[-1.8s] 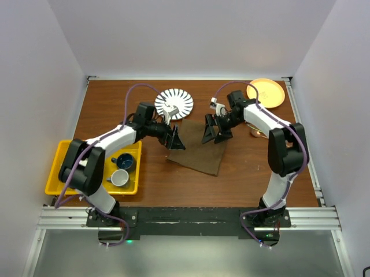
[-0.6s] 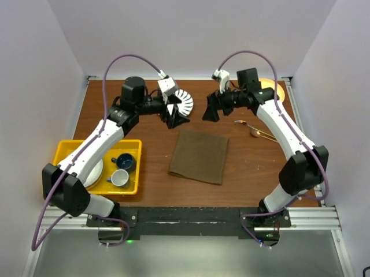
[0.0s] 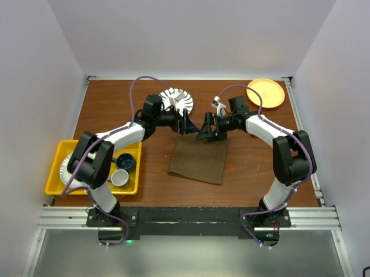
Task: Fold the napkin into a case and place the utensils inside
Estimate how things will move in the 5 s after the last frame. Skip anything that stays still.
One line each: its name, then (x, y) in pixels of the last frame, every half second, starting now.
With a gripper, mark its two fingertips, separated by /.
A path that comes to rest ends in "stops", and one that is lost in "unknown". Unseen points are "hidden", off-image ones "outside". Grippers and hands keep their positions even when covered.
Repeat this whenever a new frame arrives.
robot's left gripper: (191, 125)/(199, 130) (195, 135)/(202, 132) (190, 134)/(197, 129) (189, 141)/(194, 141) (184, 176)/(189, 173) (192, 147)/(196, 149) (198, 134)/(205, 129) (192, 133)/(199, 127) (190, 135)/(197, 129) (183, 159)/(191, 155) (176, 146)/(185, 149)
robot's right gripper: (197, 138)/(207, 140) (199, 137)/(209, 142) (203, 136)/(210, 142) (201, 132)/(209, 136) (201, 141)/(209, 147) (202, 136)/(209, 142) (200, 131)/(207, 137) (207, 133)/(213, 140) (213, 134)/(219, 140) (206, 143)/(213, 149) (211, 151)/(216, 154)

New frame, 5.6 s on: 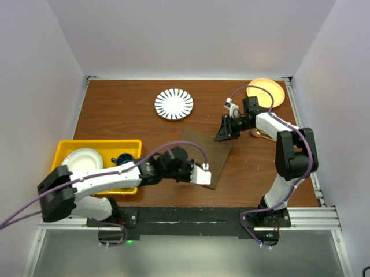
robot's left gripper: (196, 170)/(196, 173) (207, 182)/(206, 186) (210, 186)/(209, 191) (211, 187)/(211, 188) (211, 185)/(210, 188) (209, 184)/(209, 187) (208, 182)/(208, 182) (205, 169)/(205, 169) (203, 169)/(203, 172) (203, 171)/(203, 175) (201, 172)/(201, 177)
robot's right gripper: (215, 140)/(217, 140) (215, 152)/(217, 152) stops

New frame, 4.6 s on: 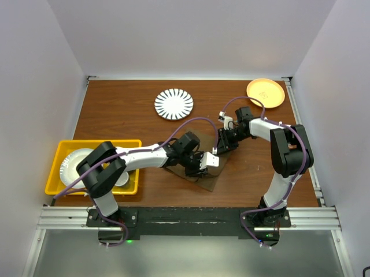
robot's left gripper: (203, 171)/(202, 177) (201, 172)/(200, 177) (201, 173)/(200, 177) (201, 170)/(201, 170) (189, 146)/(189, 146) (188, 140)/(188, 140) (184, 138)/(184, 138) (177, 129)/(182, 136) (172, 143)/(176, 150) (178, 152)/(179, 156) (176, 151)/(177, 154)
robot's right gripper: (215, 154)/(218, 153) (215, 154)/(218, 153) (215, 154)/(218, 153) (215, 154)/(218, 153) (213, 145)/(219, 144) (214, 141)/(221, 139) (218, 145)/(222, 143) (221, 144)/(223, 144) (225, 152)/(226, 152) (228, 137)/(231, 136) (220, 152)/(223, 151)

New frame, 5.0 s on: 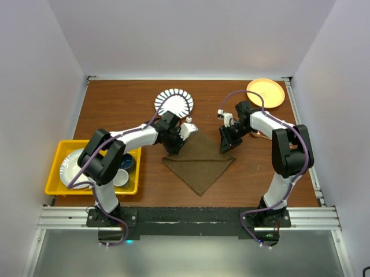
robot's left gripper: (176, 150)/(177, 153) (176, 141)/(179, 146) (174, 129)/(179, 135) (174, 124)/(179, 129) (175, 124)/(179, 129) (175, 124)/(180, 129) (175, 124)/(180, 129) (175, 132)/(179, 136) (181, 146)/(183, 147) (182, 151)/(183, 151) (186, 145)/(187, 145)
robot's right gripper: (220, 152)/(223, 151) (220, 151)/(222, 150) (206, 129)/(209, 127) (196, 131)/(199, 130) (196, 131)/(200, 130) (197, 133)/(198, 132) (198, 131)/(198, 131) (198, 127)/(198, 127) (200, 128)/(200, 128) (198, 129)/(205, 126) (203, 117)/(215, 113)

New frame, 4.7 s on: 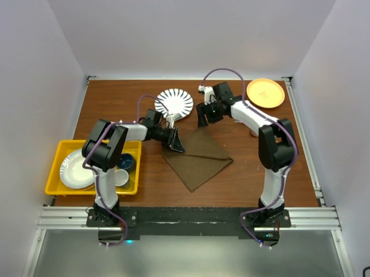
robot's left gripper: (183, 150)/(184, 151) (186, 143)/(189, 143) (188, 130)/(194, 131) (188, 142)/(195, 139) (186, 143)/(192, 140) (186, 143)/(191, 140) (185, 143)/(191, 140) (184, 143)/(190, 140) (182, 141)/(188, 138) (180, 139)/(186, 136) (180, 139)/(185, 135)
robot's right gripper: (199, 126)/(208, 122) (205, 121)/(218, 118) (200, 135)/(209, 138) (195, 140)/(203, 146) (199, 144)/(206, 149) (191, 147)/(197, 151) (195, 152)/(201, 158) (206, 158)/(211, 164) stops

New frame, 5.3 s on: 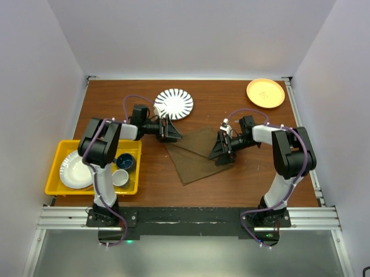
brown cloth napkin: (199, 155) (199, 155) (199, 155) (197, 155) (198, 155) (197, 157) (197, 161) (197, 162) (196, 162) (194, 162) (192, 161)
robot's left gripper: (177, 140)/(182, 137) (196, 148)/(202, 146) (186, 145)/(191, 141) (179, 144)/(184, 139) (187, 134)/(190, 132) (182, 143)/(184, 141) (181, 141)/(183, 141) (185, 130)/(187, 131) (183, 130)/(187, 133) (180, 123)/(182, 137) (182, 125)/(180, 140)
robot's right gripper: (208, 158)/(215, 163) (200, 151)/(207, 156) (201, 153)/(209, 159) (201, 154)/(209, 158) (194, 136)/(200, 138) (200, 148)/(204, 150) (204, 140)/(209, 141) (207, 139)/(213, 139) (206, 140)/(206, 140) (203, 138)/(203, 138) (198, 136)/(198, 136)

